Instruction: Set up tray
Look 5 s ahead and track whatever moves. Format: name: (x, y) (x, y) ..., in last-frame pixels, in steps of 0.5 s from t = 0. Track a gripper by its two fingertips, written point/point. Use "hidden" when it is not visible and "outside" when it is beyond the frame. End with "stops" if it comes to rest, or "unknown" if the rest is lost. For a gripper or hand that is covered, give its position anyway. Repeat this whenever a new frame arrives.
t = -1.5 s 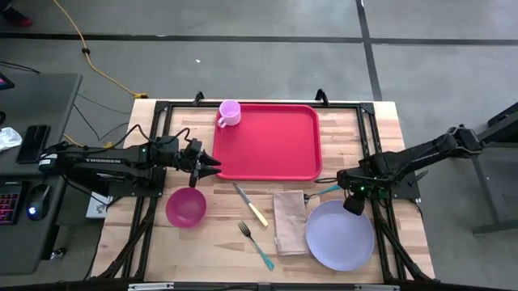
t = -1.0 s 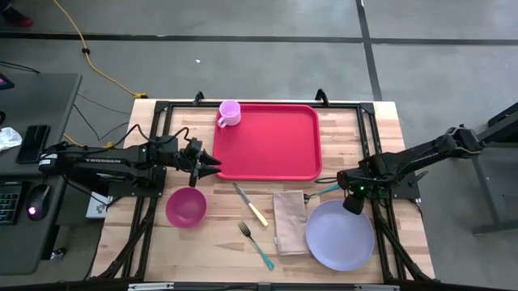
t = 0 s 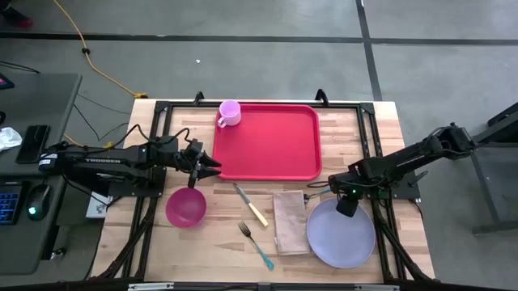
lavender plate: (341, 233) (342, 233) (342, 233) (337, 224) (321, 209) (294, 178) (277, 154) (266, 139) (265, 139) (264, 140) (260, 140)
robot's left gripper: (221, 166)/(221, 173) (221, 166)/(220, 174) (221, 166)/(220, 174) (220, 169)/(219, 177) (218, 166)/(216, 174) (209, 161)/(208, 170) (206, 162)/(205, 172) stops
robot's right gripper: (346, 206)/(347, 204) (350, 209)/(350, 209) (357, 207)/(357, 207) (355, 198)/(355, 198) (342, 187)/(342, 187) (320, 167)/(320, 167) (302, 146)/(302, 146) (292, 125)/(292, 125) (292, 126)/(292, 126) (288, 129)/(288, 129) (284, 131)/(284, 131)

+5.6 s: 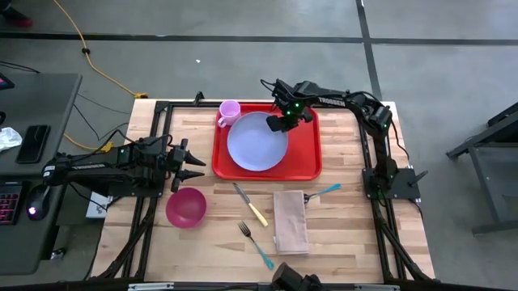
robot's left gripper: (206, 165)/(204, 175) (206, 166)/(204, 175) (205, 167)/(204, 176) (205, 167)/(203, 177) (205, 167)/(203, 177) (204, 172)/(201, 182) (202, 180)/(198, 188) (202, 181)/(198, 187) (202, 182)/(199, 185) (202, 180)/(201, 182) (199, 186)/(198, 187)
robot's right gripper: (281, 132)/(281, 132) (280, 131)/(280, 131) (280, 138)/(280, 138) (277, 135)/(277, 135) (277, 134)/(280, 133) (279, 128)/(282, 127) (285, 133)/(287, 130) (290, 132)/(292, 128) (304, 138)/(306, 136) (308, 142)/(310, 140) (311, 146)/(312, 143)

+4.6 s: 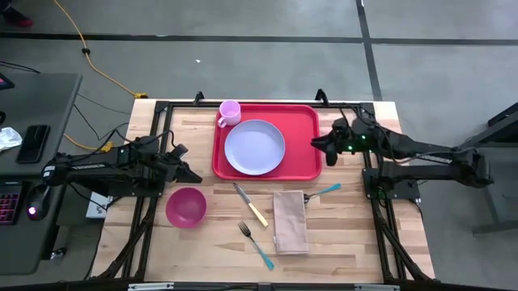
robot's left gripper: (202, 181)/(201, 182) (198, 188)/(197, 188) (193, 194)/(194, 194) (191, 195)/(192, 196) (189, 190)/(190, 191) (177, 172)/(180, 176) (174, 174)/(179, 180) (173, 173)/(178, 180) (173, 174)/(178, 180) (172, 174)/(177, 181) (178, 175)/(183, 181)
robot's right gripper: (310, 143)/(311, 141) (311, 147)/(312, 144) (321, 141)/(322, 139) (333, 136)/(334, 134) (333, 136)/(334, 133) (333, 135)/(335, 133) (338, 134)/(339, 131) (344, 139)/(345, 136) (331, 145)/(332, 142) (327, 149)/(328, 146) (327, 148)/(328, 145)

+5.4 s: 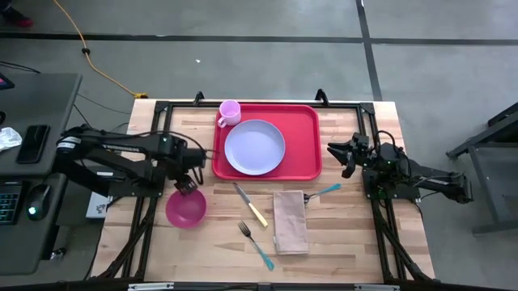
magenta bowl: (186, 208) (186, 208) (186, 208) (186, 208) (188, 207) (194, 207) (207, 200) (226, 176) (242, 154) (252, 143) (253, 138)
robot's left gripper: (179, 180)/(184, 187) (180, 185)/(184, 194) (178, 186)/(181, 194) (179, 186)/(183, 194) (182, 190)/(182, 190) (184, 193)/(184, 193) (191, 188)/(191, 188) (206, 171)/(206, 171) (223, 146)/(223, 146) (235, 140)/(235, 140) (235, 137)/(235, 137)

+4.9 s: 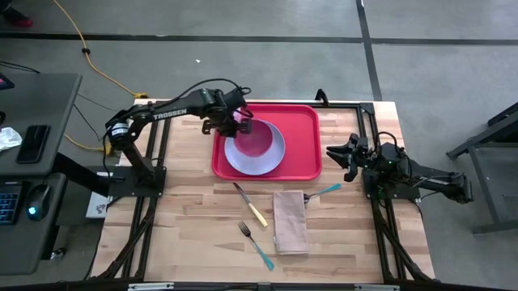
robot's left gripper: (235, 137)/(235, 137) (236, 137)/(236, 137) (235, 135)/(235, 135) (234, 137)/(234, 137) (236, 141)/(236, 141) (235, 141)/(237, 141) (234, 141)/(238, 141) (234, 140)/(238, 140) (235, 133)/(238, 133) (224, 110)/(228, 110) (212, 114)/(216, 116)
robot's right gripper: (326, 152)/(327, 149) (326, 152)/(327, 149) (326, 152)/(327, 149) (326, 152)/(327, 149) (326, 152)/(327, 149) (326, 152)/(327, 149) (326, 152)/(327, 149) (326, 153)/(326, 150) (326, 153)/(326, 150) (326, 164)/(326, 161) (328, 171)/(327, 168)

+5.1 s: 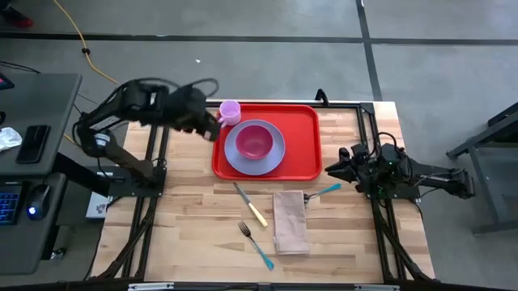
robot's left gripper: (210, 120)/(213, 122) (205, 156)/(209, 158) (215, 176)/(218, 177) (214, 176)/(217, 178) (208, 170)/(210, 172) (205, 170)/(207, 172) stops
robot's right gripper: (328, 173)/(326, 171) (317, 189)/(316, 186) (308, 198)/(308, 195) (304, 196)/(304, 193) (303, 192)/(303, 190) (304, 194)/(304, 192) (303, 193)/(304, 189) (298, 196)/(300, 191) (295, 197)/(297, 192) stops

